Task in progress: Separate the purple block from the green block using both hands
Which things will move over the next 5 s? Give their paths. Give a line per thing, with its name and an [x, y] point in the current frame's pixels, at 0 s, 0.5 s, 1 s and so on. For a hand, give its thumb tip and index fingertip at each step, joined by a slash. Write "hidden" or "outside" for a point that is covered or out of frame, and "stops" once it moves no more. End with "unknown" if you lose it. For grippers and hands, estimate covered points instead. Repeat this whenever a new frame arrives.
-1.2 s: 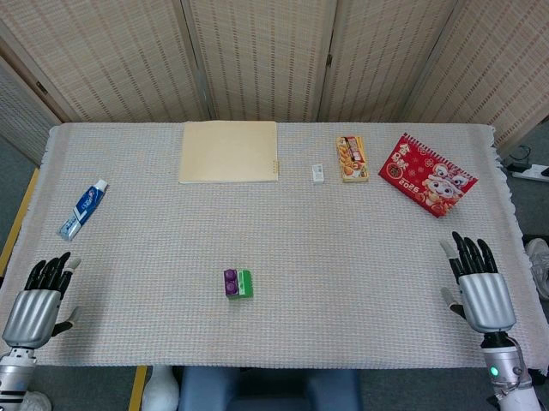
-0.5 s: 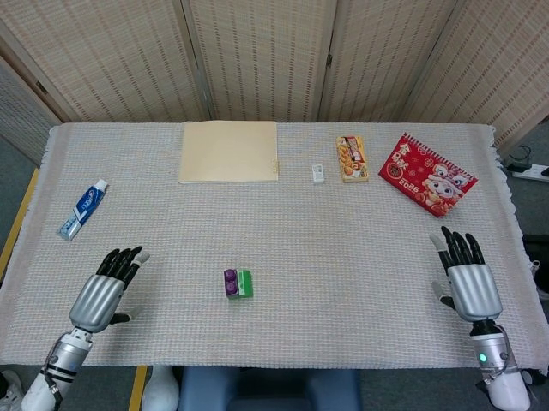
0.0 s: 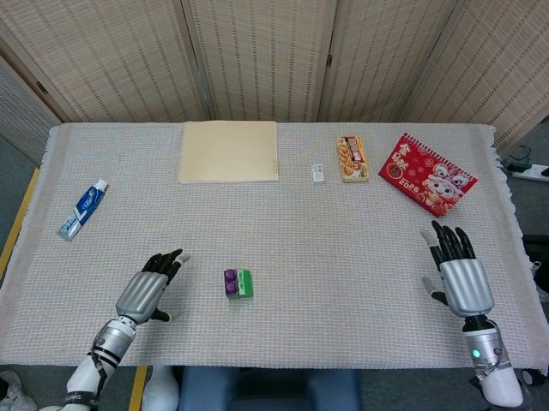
purple block: [232, 283] [232, 283] [232, 283] [232, 283] [233, 280] [234, 272] [237, 266] [244, 265] [248, 263] [252, 263] [253, 260]
green block: [243, 283] [243, 283] [243, 283] [243, 283] [244, 282] [248, 274] [253, 267] [260, 265] [265, 263] [269, 263] [270, 263]
left robot hand: [179, 313]/[189, 255] [225, 307]/[234, 251] [231, 304]/[238, 258] [233, 301]/[238, 263] [234, 298]/[235, 263] [236, 289]/[237, 256] [239, 283]/[240, 251] [246, 281]/[247, 249] [251, 279]/[252, 247] [255, 279]/[255, 246] [256, 277]/[257, 243]
right robot hand: [424, 277]/[421, 229] [421, 278]/[418, 231] [417, 279]/[413, 232] [417, 280]/[412, 233] [415, 279]/[410, 232] [383, 286]/[375, 239] [329, 288]/[321, 242] [288, 288]/[279, 241] [274, 285]/[264, 242] [273, 281]/[265, 245] [275, 278]/[268, 245]

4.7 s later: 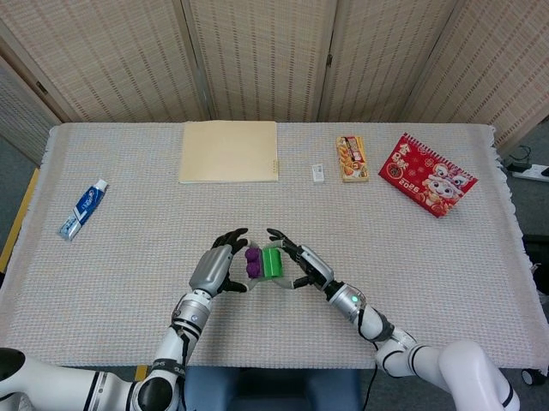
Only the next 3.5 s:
purple block: [254, 263] [253, 257] [246, 247] [228, 250] [224, 264] [221, 269] stops
green block: [271, 263] [270, 262] [273, 262] [285, 263] [315, 261] [326, 259] stops
left robot hand: [257, 280]/[257, 247] [256, 274]/[256, 241] [249, 264]/[249, 231] [231, 266]/[231, 233] [225, 280]/[226, 249] [220, 281]/[220, 243] [200, 271]/[204, 227] [112, 285]/[107, 238]
right robot hand: [274, 279]/[267, 246] [276, 278]/[269, 245] [281, 277]/[274, 245] [293, 278]/[284, 246] [323, 275]/[314, 245] [341, 276]/[333, 236] [352, 278]/[339, 232] [413, 270]/[409, 225]

